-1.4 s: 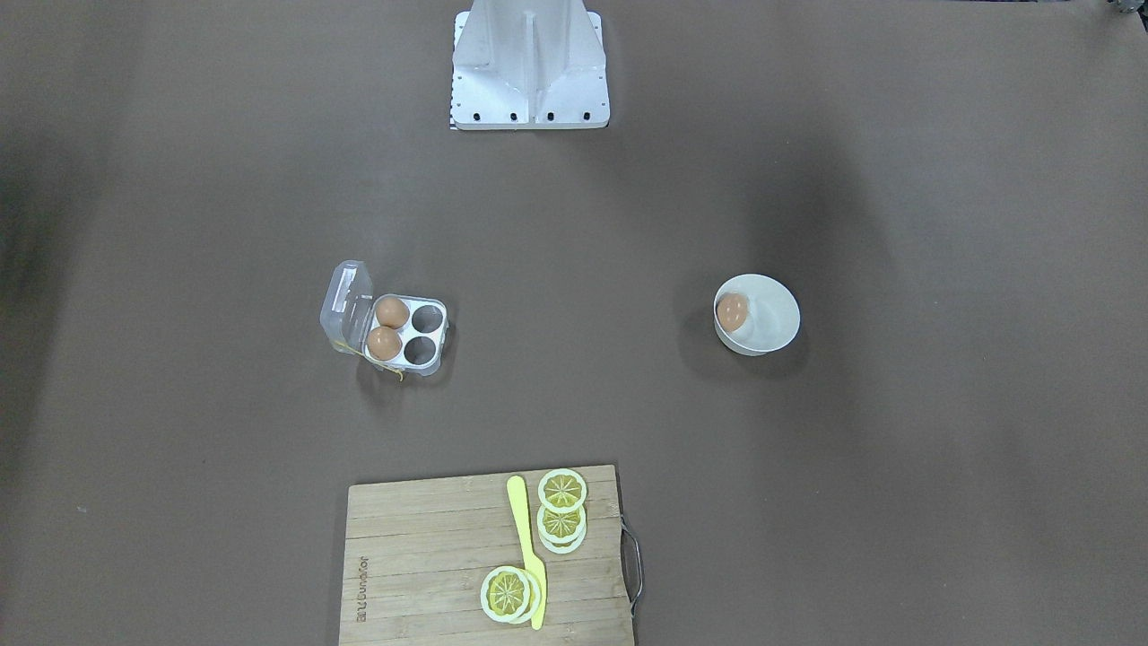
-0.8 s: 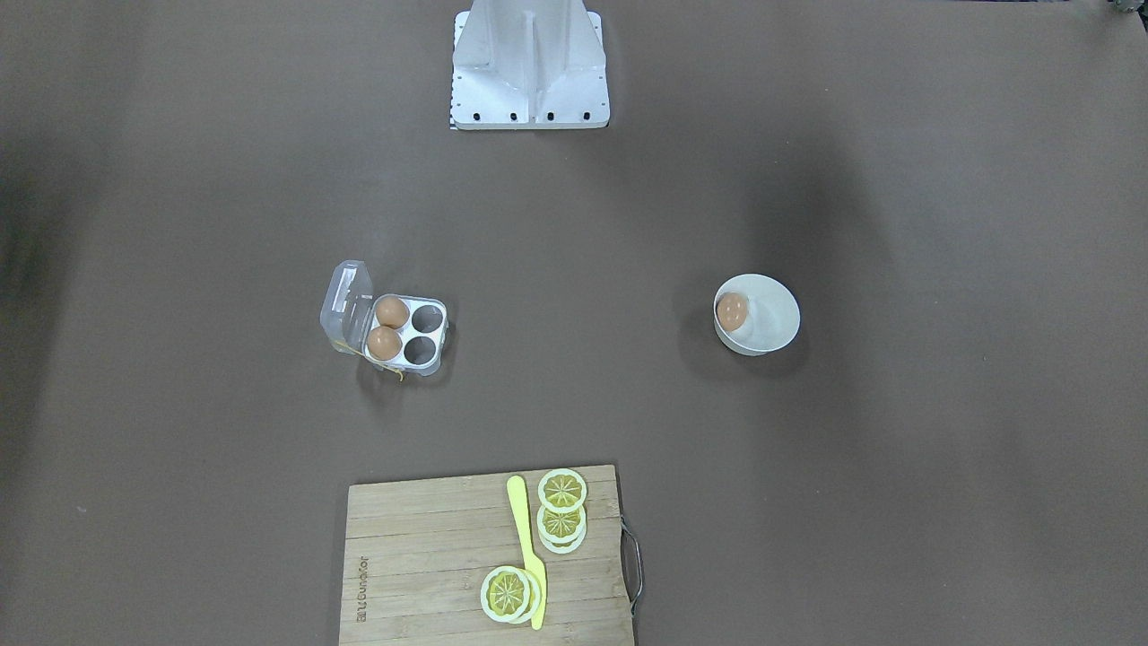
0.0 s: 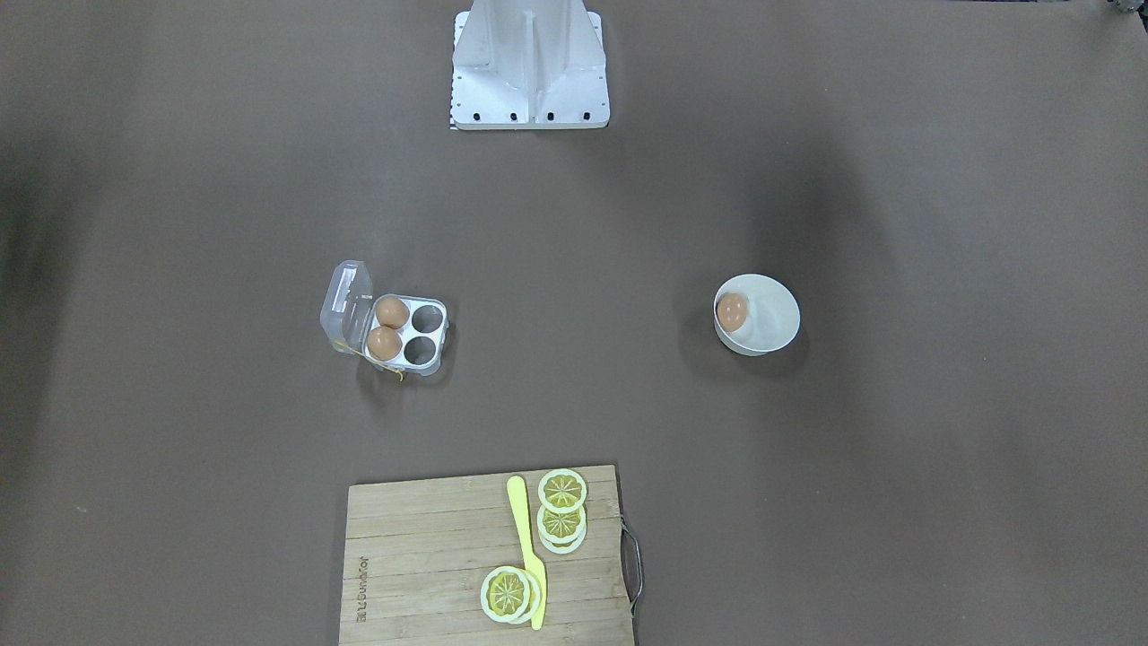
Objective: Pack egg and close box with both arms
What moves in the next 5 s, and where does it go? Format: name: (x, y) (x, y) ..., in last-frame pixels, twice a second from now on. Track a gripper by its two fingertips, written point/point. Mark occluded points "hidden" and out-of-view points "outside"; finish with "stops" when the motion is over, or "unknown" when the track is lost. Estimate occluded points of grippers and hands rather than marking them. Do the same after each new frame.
robot's left gripper: outside outside outside outside outside outside/(1144, 254) (1046, 289)/(976, 285) (873, 290)/(807, 292) (814, 295)/(753, 296) (783, 300)/(730, 300) (779, 304)/(731, 302)

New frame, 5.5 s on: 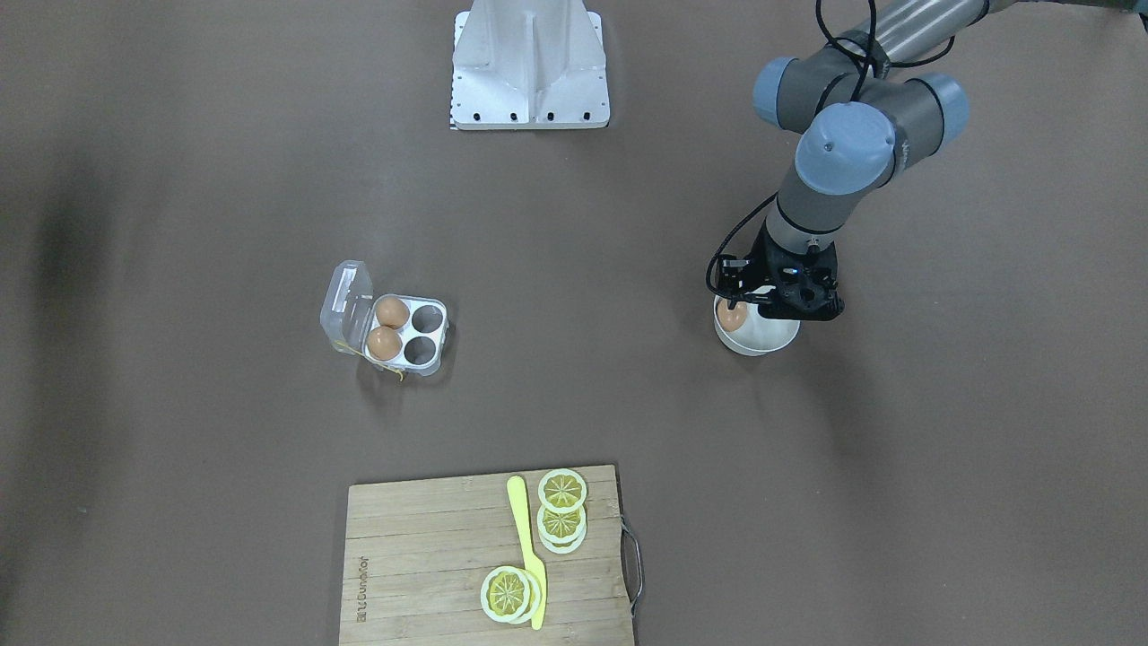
robot's left gripper: (778, 306)/(732, 304) (779, 309)/(734, 307) (775, 310)/(730, 308) (772, 310)/(726, 308) (767, 311)/(722, 309) (766, 318)/(721, 315) (766, 320)/(721, 317) (764, 317)/(718, 315) (757, 312)/(711, 309) (751, 308)/(707, 306) (748, 309)/(708, 306)

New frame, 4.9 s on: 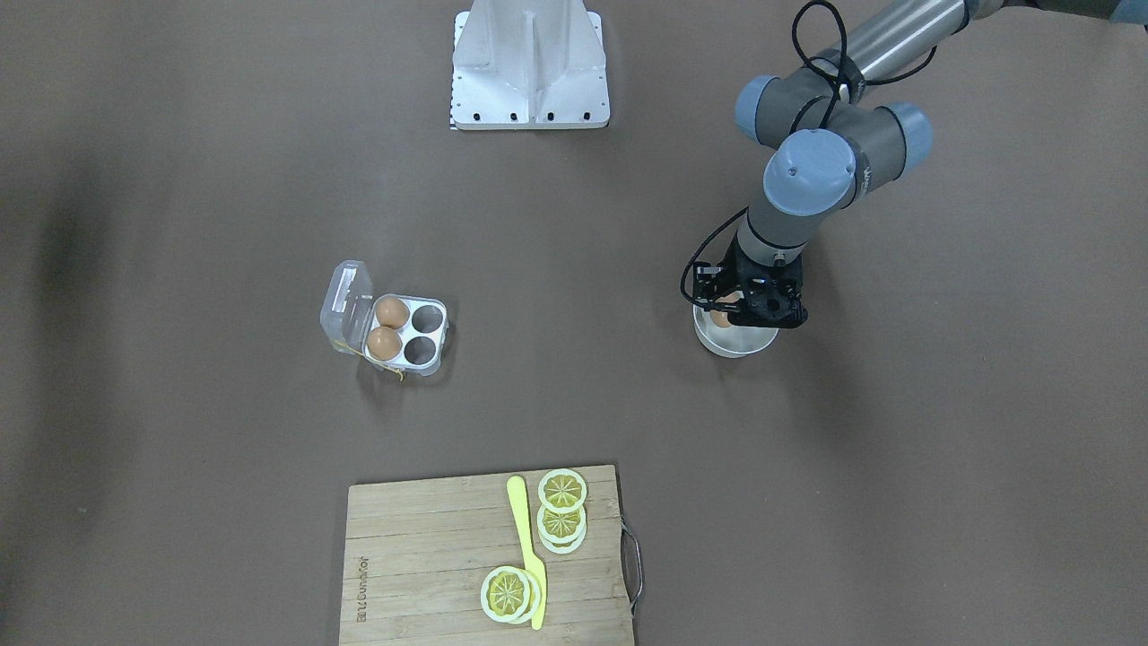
brown egg: (725, 310) (728, 308) (719, 305) (686, 297) (646, 291) (513, 296) (476, 306) (445, 317) (418, 328) (418, 336) (418, 344)
robot's left gripper: (748, 309)/(708, 306) (744, 309)/(711, 307) (747, 306)/(717, 304) (753, 290)/(721, 289) (657, 291)/(626, 288) (525, 298)/(494, 294) (439, 319)/(405, 313) (427, 326)/(393, 318) (435, 332)/(400, 324) (433, 332)/(398, 323) (443, 331)/(390, 317)
robot's right gripper: outside outside outside outside outside outside (3, 311)/outside (8, 308)/outside stops

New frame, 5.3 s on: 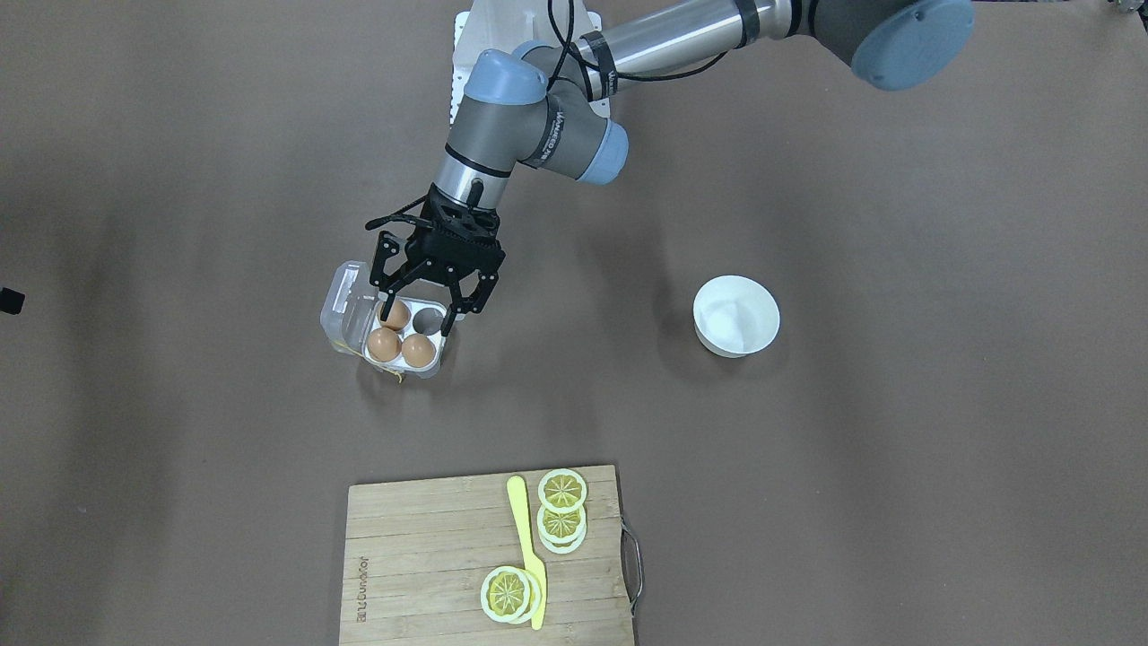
robot's left gripper: (443, 333)/(387, 318) (537, 356)/(478, 339) (674, 350)/(604, 332) (771, 341)/(698, 321) (799, 343)/(726, 324) (803, 344)/(730, 326) (813, 348)/(742, 331) (818, 347)/(748, 331) (877, 351)/(809, 338) (1022, 344)/(955, 331) outside/(1109, 325)
robot's right gripper: (20, 303)/outside (75, 307)/(7, 316) (164, 323)/(102, 328) (259, 316)/(210, 315) (306, 302)/(262, 300) (327, 304)/(321, 304) (369, 295)/(369, 295) (405, 297)/(405, 297) (392, 308)/(388, 308) (322, 325)/(263, 325) (157, 324)/(62, 328)

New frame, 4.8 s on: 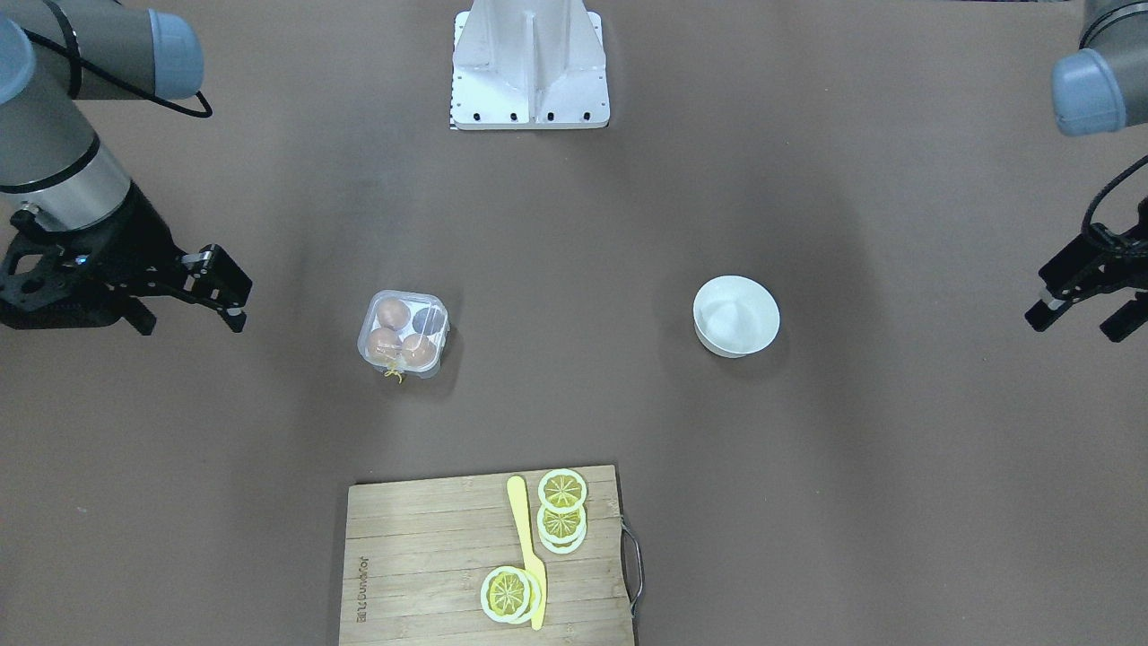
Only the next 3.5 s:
robot's left gripper: (1104, 336)/(1034, 326) outside outside outside stops
robot's right gripper: (242, 328)/(159, 330) (42, 305)/outside outside outside outside outside stops

